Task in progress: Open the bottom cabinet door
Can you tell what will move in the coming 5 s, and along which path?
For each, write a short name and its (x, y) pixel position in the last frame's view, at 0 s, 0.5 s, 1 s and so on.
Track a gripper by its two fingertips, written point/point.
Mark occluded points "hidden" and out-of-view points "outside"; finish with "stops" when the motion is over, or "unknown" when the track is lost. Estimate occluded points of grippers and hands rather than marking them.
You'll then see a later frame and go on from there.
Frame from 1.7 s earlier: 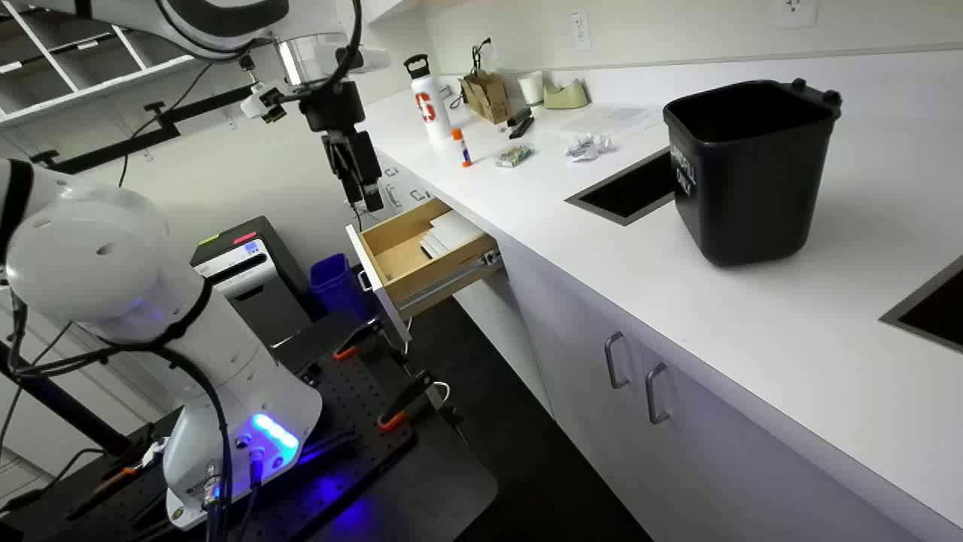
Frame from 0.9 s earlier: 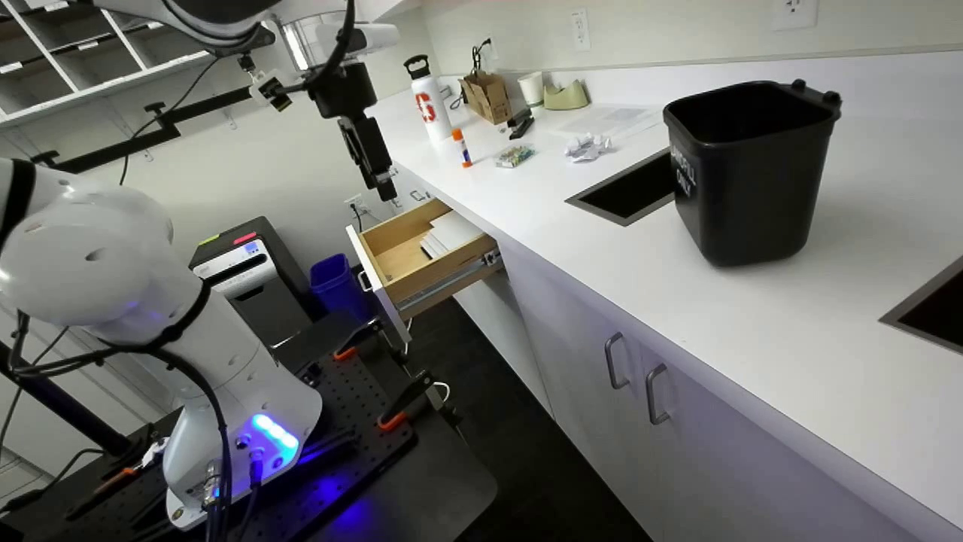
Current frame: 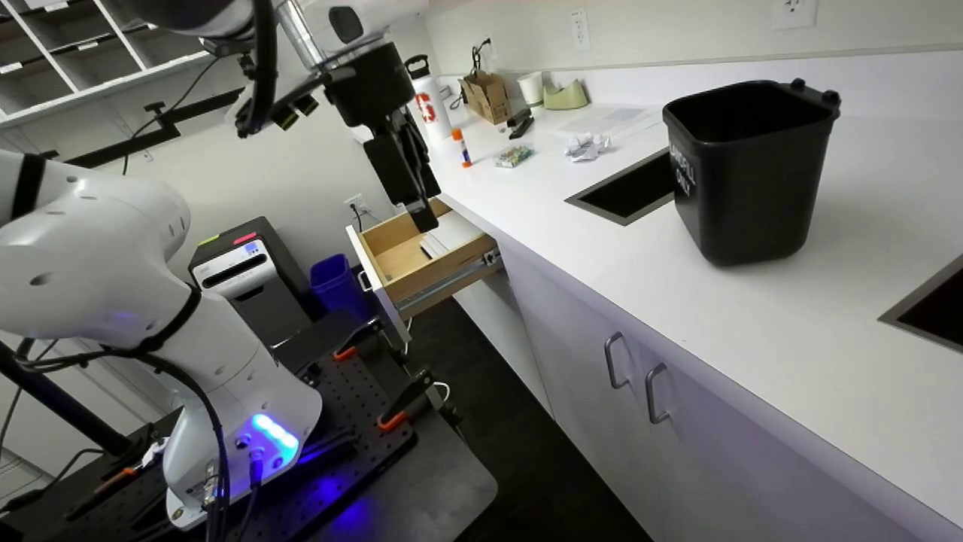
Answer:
gripper: (434, 225)/(435, 195) (438, 293)/(457, 237) (460, 386)/(499, 317) (465, 385)/(507, 318) (492, 397)/(551, 341) (538, 432)/(608, 401) (553, 449)/(622, 421) (576, 440)/(646, 427) (591, 433)/(661, 436) (600, 411)/(670, 415) (610, 392)/(680, 401)

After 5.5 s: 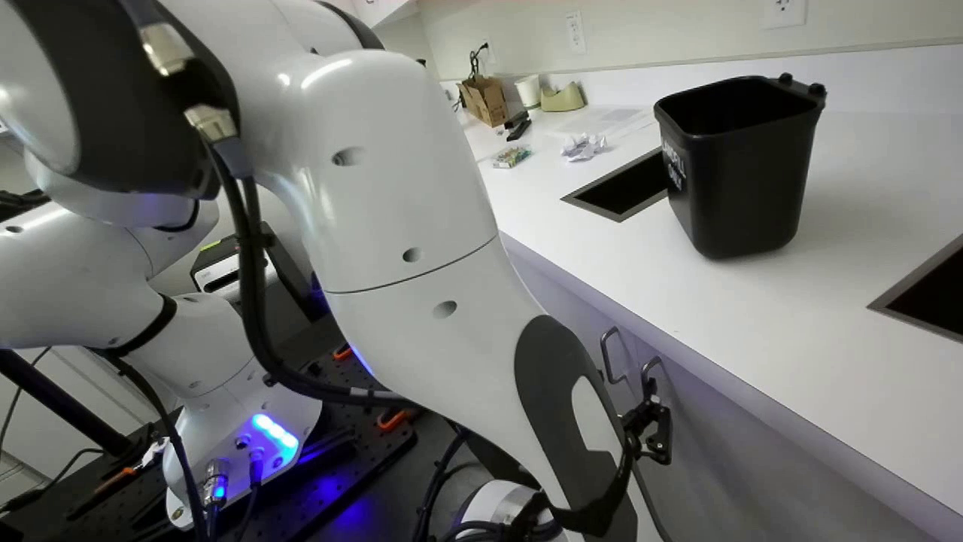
white cabinet door with metal handle: (740, 476) (740, 476) (730, 476) (685, 489) (588, 516) (521, 533) hidden hidden hidden hidden hidden
gripper: (600, 380)/(650, 388) (636, 386)/(649, 389) (634, 395)/(642, 396) (587, 451)/(595, 453) (550, 535)/(559, 539) outside outside outside outside outside (276, 522)/(369, 388)

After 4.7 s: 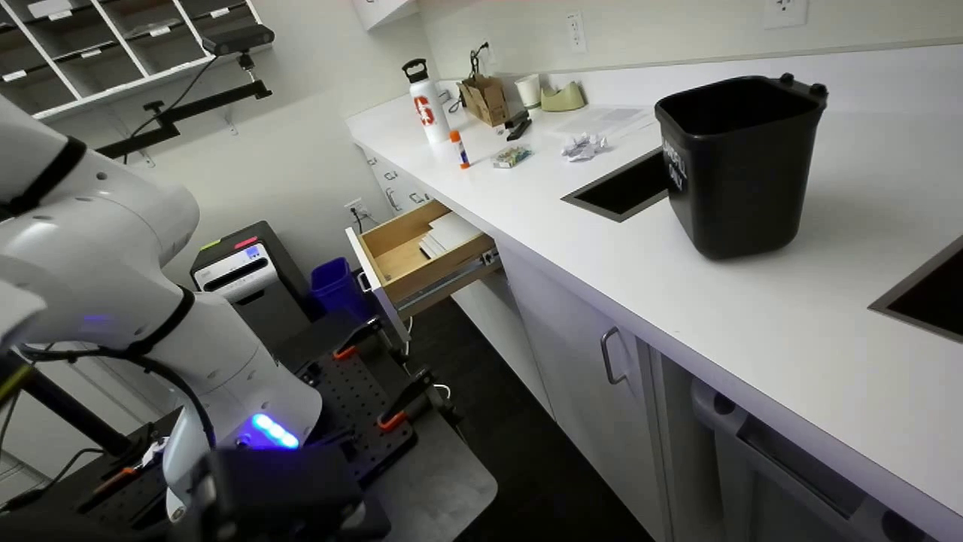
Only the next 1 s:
gripper: outside/(374, 532) (273, 506)/(361, 374) (332, 392)/(397, 260)

